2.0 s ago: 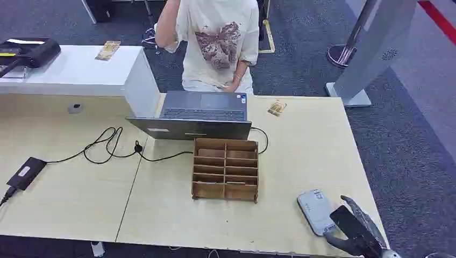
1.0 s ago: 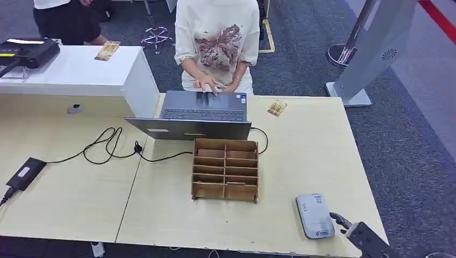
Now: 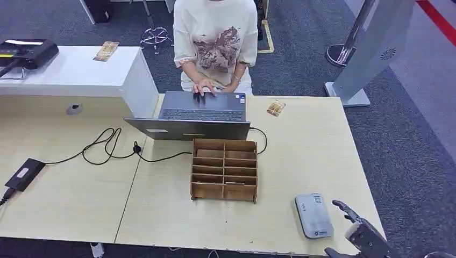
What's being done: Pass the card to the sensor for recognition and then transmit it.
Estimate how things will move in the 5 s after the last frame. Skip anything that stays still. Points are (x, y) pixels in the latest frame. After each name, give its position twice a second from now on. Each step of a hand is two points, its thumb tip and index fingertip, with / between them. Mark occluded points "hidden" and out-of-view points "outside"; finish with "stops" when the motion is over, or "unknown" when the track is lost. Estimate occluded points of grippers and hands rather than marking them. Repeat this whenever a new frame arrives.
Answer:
yellow patterned card: hidden (219, 86) (261, 80) (313, 72) (324, 76) (325, 78) (323, 83) (327, 83) (328, 82) hidden hidden
black robot hand: (326, 250)/(333, 202) (318, 197)/(333, 149) (323, 152)/(339, 108) (331, 108)/(347, 69) (341, 97)/(370, 58) (343, 94)/(367, 56) (342, 94)/(361, 64) (345, 89)/(356, 76) (345, 87)/(352, 82) stops
human hand on the right: (223, 88)/(222, 93) (225, 87)/(227, 91) (263, 78)/(266, 77) (310, 67)/(313, 61) (318, 74)/(326, 66) (320, 76)/(327, 71) (318, 80)/(324, 75) (321, 82)/(329, 77) (322, 83)/(330, 77) stops

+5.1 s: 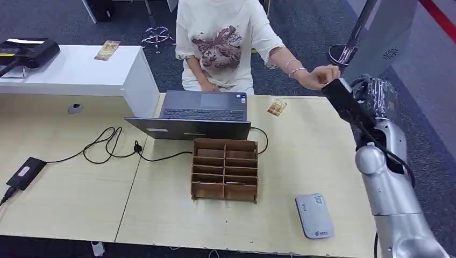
yellow patterned card: hidden hidden hidden (387, 128) (442, 172) (407, 172) (379, 187) (362, 198) (358, 201) (355, 210) (347, 215)
black robot hand: (344, 86)/(351, 83) (352, 85)/(358, 81) (368, 96)/(373, 90) (400, 131)/(403, 125) (455, 173)/(455, 167) (422, 165)/(419, 158) (390, 179)/(388, 172) (369, 191)/(367, 184) (365, 195)/(363, 188) (362, 204)/(360, 197) (354, 208)/(353, 201)
human hand on the right: (323, 85)/(333, 78) (300, 88)/(308, 81) (253, 89)/(258, 91) (237, 92)/(241, 98) stops

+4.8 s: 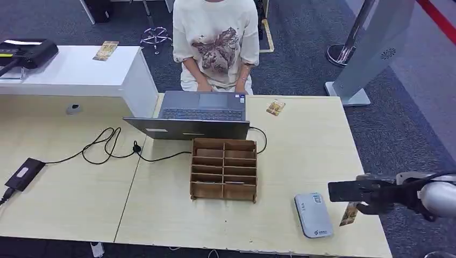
yellow patterned card: (350, 213) (344, 217) (340, 218) (340, 217) (335, 214) (332, 213) (330, 214) (328, 216) (328, 216) (325, 214) (314, 190)
black robot hand: (357, 207)/(356, 200) (351, 211)/(350, 203) (348, 211)/(347, 204) (347, 209)/(345, 202) (343, 206)/(341, 200) (340, 205)/(338, 198) (337, 206)/(336, 199) (336, 208)/(335, 201) (336, 208)/(335, 201) (333, 208)/(332, 200) (324, 183)/(322, 177)

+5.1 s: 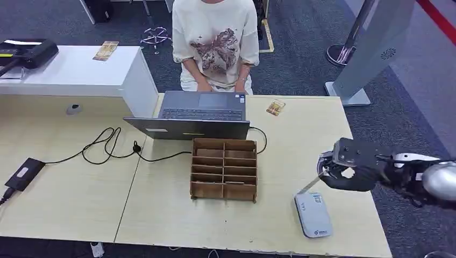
yellow patterned card: (311, 185) (351, 94) hidden hidden hidden (407, 167) (361, 179) (348, 201) (344, 221) (343, 225) (333, 215)
light gray card reader: (314, 216) (314, 216) (317, 218) (323, 224) (315, 217) stops
yellow patterned card: (277, 108) (277, 108) (280, 109) (289, 109) (277, 108) stops
black robot hand: (321, 177)/(320, 171) (356, 100)/(363, 91) outside outside outside (413, 177)/(420, 169) (369, 185)/(372, 178) (356, 203)/(358, 197) (354, 223)/(356, 216) (354, 226)/(354, 218) (343, 216)/(344, 209)
human hand on the left: (212, 90)/(208, 96) (212, 90)/(208, 96) (215, 89)/(211, 96) (223, 88)/(219, 95) (211, 91)/(208, 98) stops
human hand on the right: (234, 92)/(237, 98) (234, 92)/(237, 98) (237, 92)/(240, 98) (244, 91)/(247, 98) (227, 91)/(230, 98) outside outside outside outside outside (254, 97)/(264, 98)

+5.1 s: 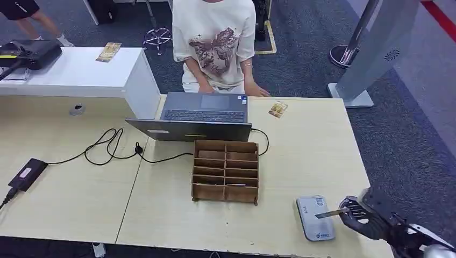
yellow patterned card: (331, 213) hidden hidden (324, 195) (331, 200) (328, 205) (321, 215) (320, 220) (321, 220) (324, 201) (330, 138)
black robot hand: (341, 215)/(342, 207) (311, 205)/(313, 198) (321, 204)/(322, 197) (333, 204)/(334, 196) (343, 210)/(344, 201) (339, 215)/(340, 206) (331, 223)/(331, 215) (330, 229)/(330, 221) (332, 229)/(331, 221) (332, 207)/(332, 200) (337, 143)/(338, 136)
human hand on the right: (254, 97)/(264, 98) (238, 94)/(242, 99) (237, 93)/(240, 99) (237, 93)/(240, 99) (238, 93)/(241, 99) (237, 93)/(240, 99) (237, 93)/(240, 99) (237, 93)/(240, 99) (237, 93)/(240, 99) (245, 94)/(249, 99) (272, 87)/(276, 97)

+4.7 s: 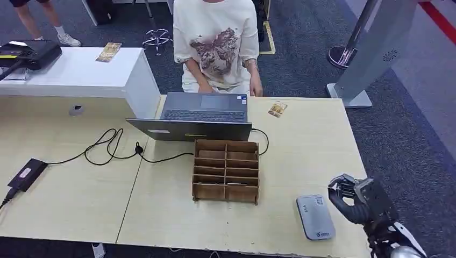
yellow patterned card: (326, 187) (332, 94) (337, 46) (335, 55) (331, 65) (307, 82) (282, 104) (276, 110) stops
black robot hand: (331, 192)/(331, 185) (342, 100)/(345, 93) (348, 51)/(351, 43) (345, 57)/(348, 50) (341, 68)/(344, 59) (357, 65)/(376, 35) (350, 106)/(376, 67) (325, 152)/(343, 115) (303, 181)/(315, 142) (281, 209)/(287, 169) (267, 205)/(268, 166)
human hand on the right: (252, 95)/(257, 99) (290, 80)/(292, 96) (307, 52)/(314, 50) (324, 52)/(326, 50) (334, 62)/(330, 70) (305, 80)/(311, 82) (278, 100)/(287, 104) (271, 106)/(278, 114) (269, 106)/(276, 113) stops

